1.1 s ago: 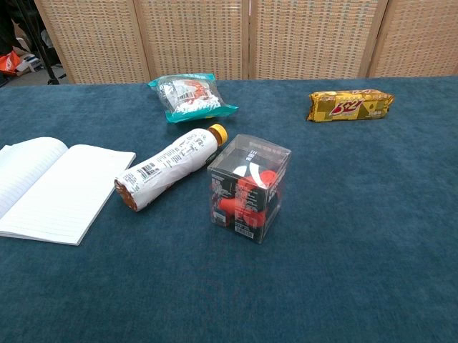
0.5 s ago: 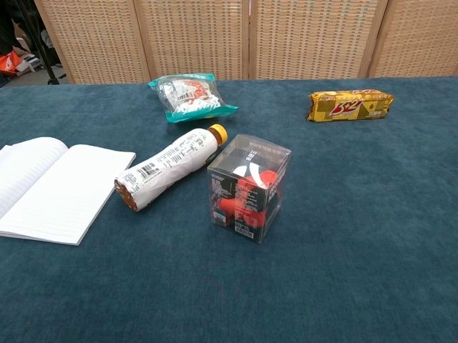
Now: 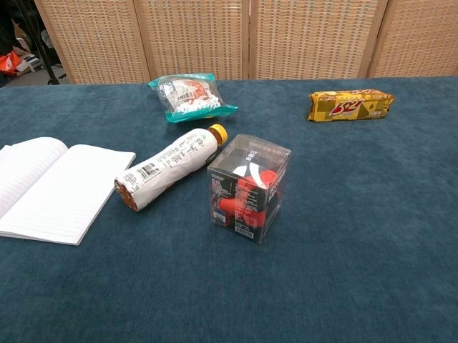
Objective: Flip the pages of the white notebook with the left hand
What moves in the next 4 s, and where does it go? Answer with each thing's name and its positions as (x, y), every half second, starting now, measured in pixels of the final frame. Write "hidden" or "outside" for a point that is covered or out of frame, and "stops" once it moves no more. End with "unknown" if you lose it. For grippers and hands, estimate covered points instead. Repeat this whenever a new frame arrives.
white lined notebook: (44, 187) (44, 187) (44, 187) (44, 187) (44, 187) (44, 187) (44, 187) (49, 176) (57, 173)

